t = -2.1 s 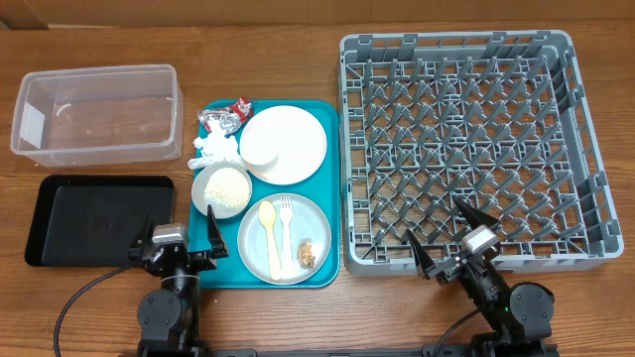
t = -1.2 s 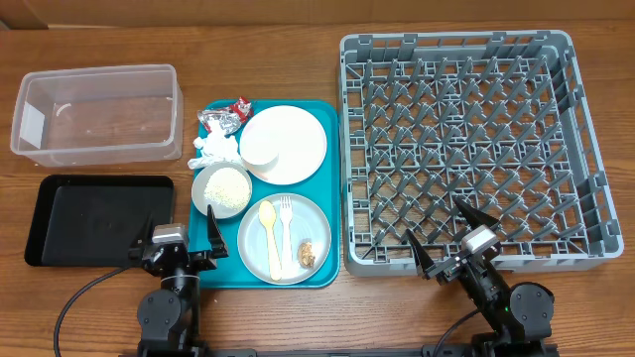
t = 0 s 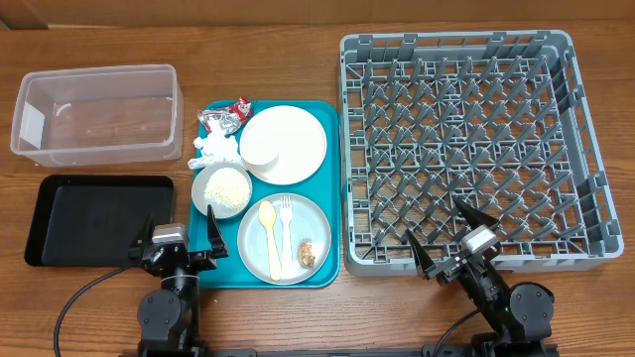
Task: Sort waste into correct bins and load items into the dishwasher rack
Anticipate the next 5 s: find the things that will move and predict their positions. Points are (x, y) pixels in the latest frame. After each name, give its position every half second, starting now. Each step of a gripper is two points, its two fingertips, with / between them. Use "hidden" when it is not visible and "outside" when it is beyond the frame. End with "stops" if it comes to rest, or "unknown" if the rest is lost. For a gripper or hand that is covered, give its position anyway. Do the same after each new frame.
white cup: (260, 152) (260, 152) (260, 152) (260, 152) (260, 152) (260, 152) (268, 136) (284, 103) (319, 112) (368, 150) (378, 163)
robot's left gripper: (154, 213)/(208, 207) (165, 203)/(220, 204) (143, 192)/(207, 192) (161, 149)/(221, 144) (202, 145)/(245, 136) (230, 155)/(255, 147) (244, 152)/(244, 152) (254, 102)/(254, 102) (290, 98)/(291, 98) (351, 137)/(351, 138) (361, 149)/(361, 149)
robot's right gripper: (408, 230)/(454, 200) (405, 234)/(445, 203) (433, 211)/(479, 190) (416, 169)/(462, 163) (425, 172)/(472, 177) (432, 177)/(479, 186) (434, 179)/(480, 188) (416, 173)/(460, 172) (391, 182)/(407, 140) (395, 206)/(397, 151) (401, 205)/(398, 159)

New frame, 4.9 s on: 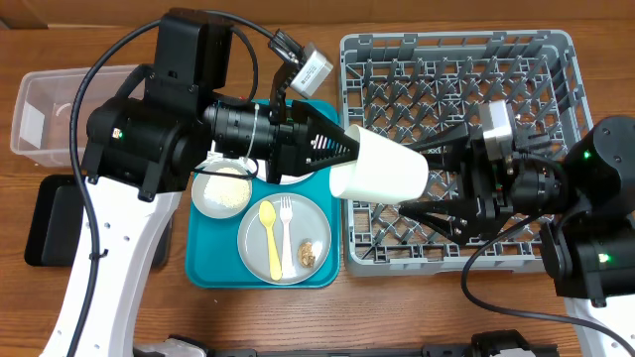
white cup: (378, 166) (378, 157) (399, 140) (485, 174) hidden hidden (488, 207) stops
robot's left gripper: (360, 148)/(360, 148) (346, 129)/(368, 159) (245, 96)/(290, 106) (204, 96)/(256, 101) (205, 108)/(257, 111) (205, 109)/(257, 112) (205, 110)/(257, 113) (197, 116)/(251, 117) (182, 163)/(232, 149) (190, 196)/(239, 183) (107, 188)/(169, 155)
robot's right gripper: (400, 207)/(398, 157) (398, 192)/(398, 152) (403, 153)/(420, 144) (481, 191)/(515, 204) (497, 189)/(530, 205) (484, 192)/(517, 205) (484, 186)/(522, 204) (472, 163)/(514, 180) (450, 151)/(494, 152) (427, 160)/(461, 162) (297, 197)/(330, 192)

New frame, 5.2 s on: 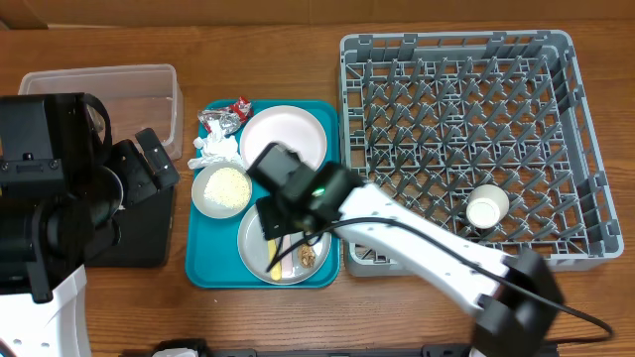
yellow spoon: (271, 239) (271, 239) (273, 239) (277, 239) (277, 239) (277, 239) (277, 237) (286, 202) (311, 194) (336, 186) (356, 179)
robot's right gripper: (266, 220)/(298, 212) (262, 240)/(282, 233) (268, 240)/(279, 236) (269, 223)/(274, 221) (258, 222)/(279, 215) (269, 238)/(282, 233) (281, 238)/(284, 236) (286, 187)/(290, 186) (363, 132)/(367, 131) (325, 156)/(349, 152) (284, 218)/(305, 215)

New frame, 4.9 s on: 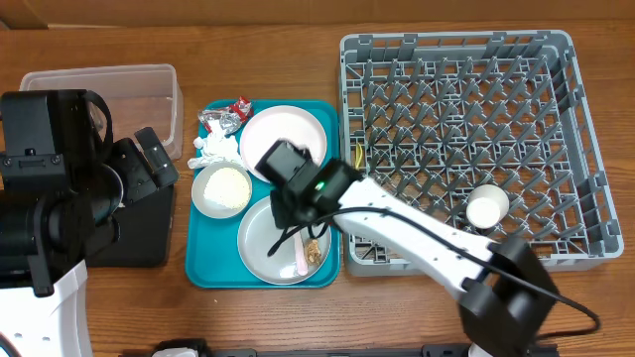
white fork: (296, 235) (297, 235) (305, 202) (322, 157) (338, 164) (354, 172) (364, 177) stops
brown food scrap: (313, 252) (316, 247) (320, 239) stops
robot's left gripper: (100, 188)/(163, 155) (100, 188)/(163, 155) (100, 188)/(163, 155) (100, 188)/(163, 155) (100, 188)/(163, 155) (100, 187)/(162, 153) (120, 173)/(180, 141) (159, 227)/(212, 200) (199, 245)/(246, 229) (206, 247)/(248, 231) (226, 269)/(256, 257)
robot's right gripper: (282, 211)/(303, 208) (292, 228)/(306, 226) (303, 226)/(305, 226) (344, 143)/(345, 143) (349, 147)/(373, 145) (365, 124)/(405, 123) (392, 140)/(452, 137) (417, 138)/(474, 150) (435, 134)/(491, 153) (431, 137)/(488, 154) (428, 138)/(485, 155)

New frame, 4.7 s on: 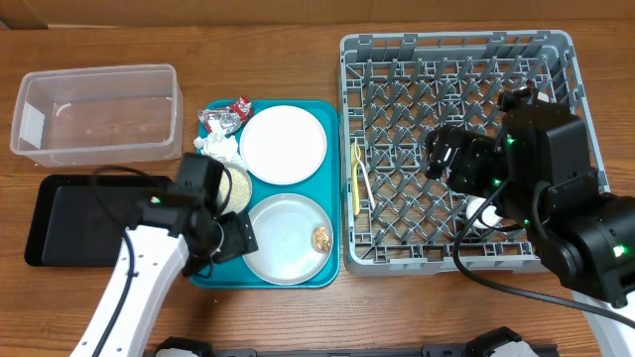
grey plate: (286, 239) (286, 239) (285, 244) (279, 242) (241, 218) (143, 215) (77, 221) (93, 217) (99, 213) (106, 216) (123, 177)
brown food scrap: (320, 239) (320, 239) (318, 246) (313, 245) (278, 217) (172, 205) (100, 208) (117, 213) hidden (136, 211) (154, 226)
robot's left gripper: (210, 261)/(251, 245) (227, 265)/(253, 256) (243, 261)/(244, 261) (236, 258)/(236, 258) (192, 239)/(192, 239) (84, 250)/(85, 249) (43, 262)/(44, 262) (58, 242)/(59, 242) (59, 239)/(59, 239) (67, 231)/(67, 231) (59, 211)/(59, 211)

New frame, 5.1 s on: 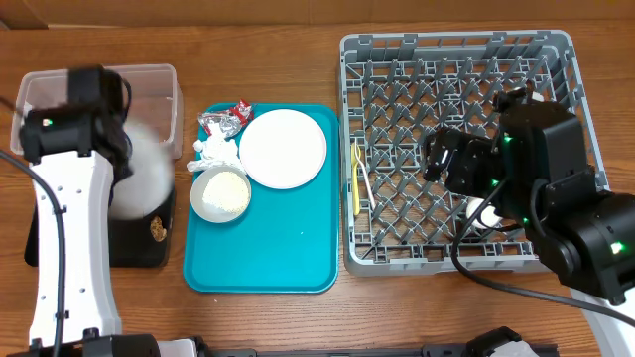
grey plate: (126, 169) (289, 127) (340, 151) (394, 125) (501, 97) (503, 119) (505, 117) (508, 114) stops
robot's left gripper: (81, 188)/(81, 188) (240, 131)/(240, 131) (289, 138)/(289, 138) (247, 125)/(295, 146) (231, 120)/(284, 146) (231, 124)/(284, 149) (233, 131)/(286, 156) (246, 160)/(282, 151) (258, 191)/(290, 167) (268, 206)/(294, 176) (269, 195)/(288, 166)
robot's right gripper: (426, 141)/(483, 156) (374, 162)/(418, 144) (373, 151)/(382, 147) (440, 127)/(444, 127) (533, 105)/(537, 105) (520, 113)/(539, 112) (516, 87)/(566, 93) (467, 116)/(508, 120) (462, 132)/(501, 137) (463, 138)/(502, 143) (463, 138)/(502, 143)

